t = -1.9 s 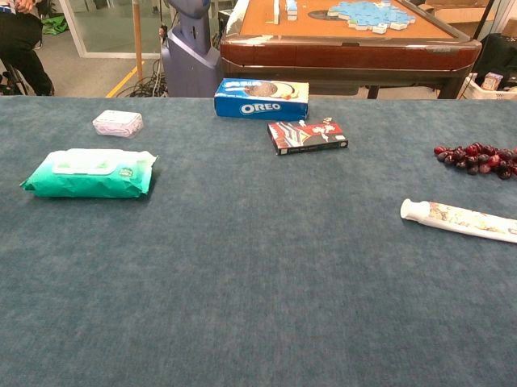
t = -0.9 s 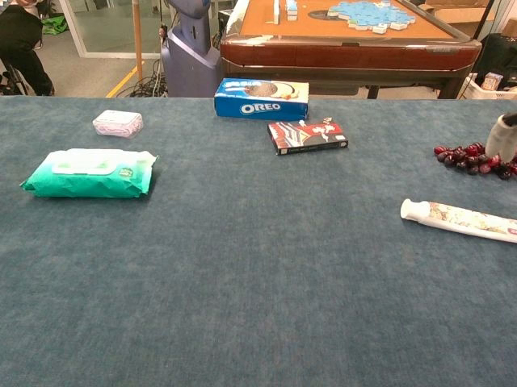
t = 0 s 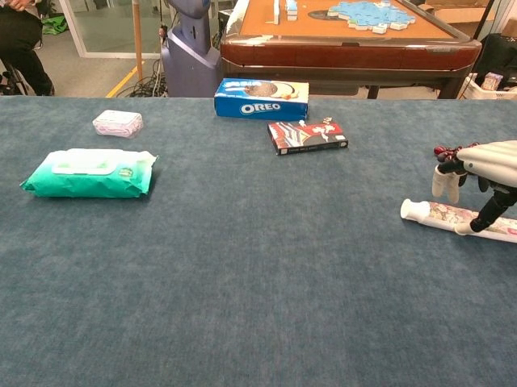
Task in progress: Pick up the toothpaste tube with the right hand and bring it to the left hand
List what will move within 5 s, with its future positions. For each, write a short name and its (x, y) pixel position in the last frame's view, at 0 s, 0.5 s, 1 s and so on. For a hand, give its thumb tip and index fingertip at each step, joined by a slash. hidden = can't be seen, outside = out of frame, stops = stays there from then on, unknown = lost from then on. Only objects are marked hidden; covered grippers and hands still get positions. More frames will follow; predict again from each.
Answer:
white toothpaste tube: (469, 222) (469, 222) (466, 220) (452, 219) (404, 188) (339, 172) (286, 170) (264, 176) (258, 180) (254, 179) (253, 177)
left robot hand: outside outside outside outside outside (12, 175)/(70, 125) (68, 207)/(142, 155) (98, 220)/(176, 173) (107, 230)/(185, 185) (107, 237)/(187, 195) (107, 241)/(186, 201)
right robot hand: (456, 230)/(437, 195) (446, 231)/(429, 200) (442, 229)/(428, 202) (423, 222)/(409, 199) (375, 193)/(358, 172) (314, 180)/(291, 160) (263, 181)/(237, 164) (241, 187)/(215, 170) (234, 192)/(209, 175) (231, 194)/(206, 178) (229, 195)/(205, 179)

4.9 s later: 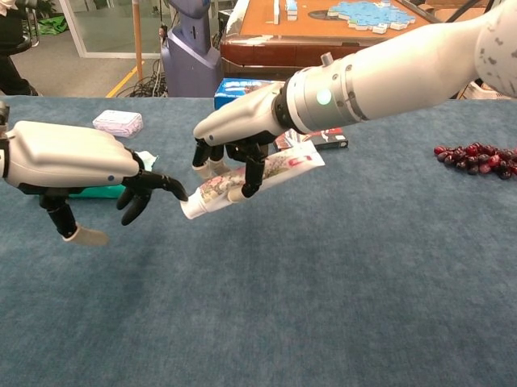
white toothpaste tube: (254, 178) (250, 172) (246, 173) (238, 172) (237, 170) (235, 167) (234, 164) (234, 158) (237, 144) (269, 145) (276, 189)
left robot hand: (107, 239)/(186, 200) (107, 245)/(186, 205) (107, 246)/(183, 209) (105, 249)/(180, 214) (103, 253)/(182, 215) (100, 256)/(175, 224) (98, 259)/(169, 229) (99, 260)/(171, 228) (100, 260)/(176, 224) (85, 241)/(162, 202) (69, 225)/(145, 183)
right robot hand: (229, 196)/(205, 180) (225, 190)/(205, 176) (222, 196)/(202, 181) (213, 194)/(195, 181) (209, 191)/(193, 179) (206, 187)/(191, 174) (205, 182)/(190, 169) (205, 176)/(190, 163) (206, 159)/(190, 144) (238, 159)/(224, 144) (273, 183)/(244, 156)

